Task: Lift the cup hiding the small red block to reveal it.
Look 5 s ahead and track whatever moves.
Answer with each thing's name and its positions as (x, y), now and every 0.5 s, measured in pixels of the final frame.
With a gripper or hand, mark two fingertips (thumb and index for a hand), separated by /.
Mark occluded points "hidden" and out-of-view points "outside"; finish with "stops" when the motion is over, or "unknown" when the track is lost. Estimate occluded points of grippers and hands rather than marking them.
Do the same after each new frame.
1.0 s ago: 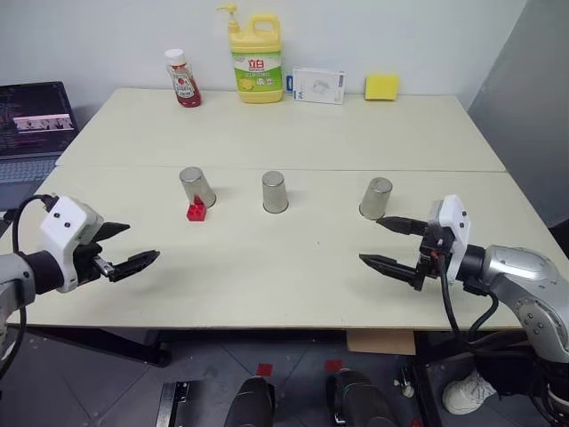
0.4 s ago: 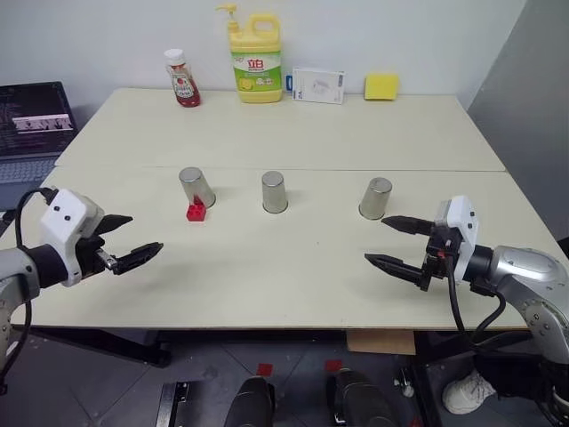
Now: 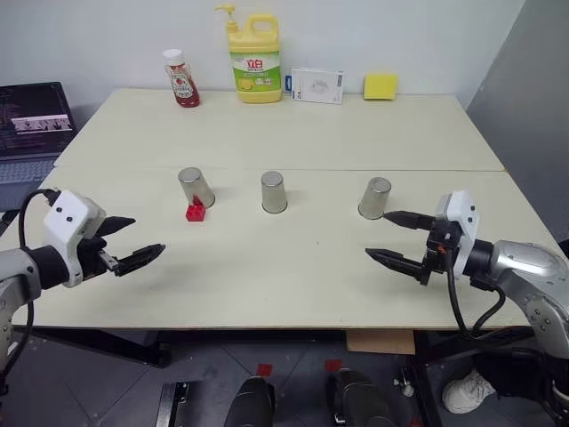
small red block: (196, 213) (196, 213) (196, 213) hidden hidden hidden hidden hidden hidden hidden (278, 203)
metal cup: (197, 188) (197, 188) (197, 188) (193, 191) (197, 179) (276, 196) (276, 196) (276, 196) (276, 196) (257, 189) (239, 190)
metal cup: (275, 192) (275, 192) (275, 192) (275, 192) (267, 197) (180, 190) stops
left gripper: (136, 221)/(165, 246) (140, 222)/(168, 247) (137, 220)/(165, 246) (134, 221)/(163, 247) (132, 222)/(161, 248) (138, 220)/(167, 246) (208, 192)/(233, 214) (255, 181)/(275, 202) (277, 182)/(293, 198) (258, 177)/(273, 191) (238, 178)/(254, 190)
right gripper: (382, 215)/(365, 250) (383, 216)/(365, 251) (384, 216)/(365, 251) (384, 215)/(365, 250) (383, 214)/(365, 249) (383, 214)/(365, 249) (373, 218)/(357, 254) (372, 225)/(354, 262) stops
hand on the left: outside outside (294, 132)/(276, 124) (239, 168)/(218, 152) (202, 180)/(180, 159) (286, 196)/(266, 181) (471, 142)/(457, 140) outside outside outside outside
hand on the right: outside outside outside outside (271, 189)/(254, 209) (182, 184)/(161, 200) outside outside outside outside outside

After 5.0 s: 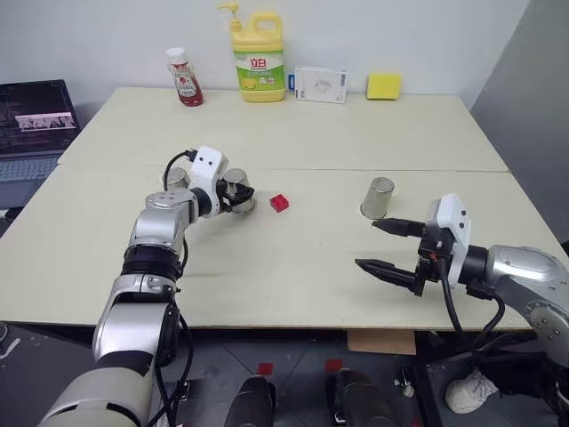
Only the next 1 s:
left gripper: (238, 178)/(254, 190) (233, 179)/(252, 192) (188, 141)/(221, 166)

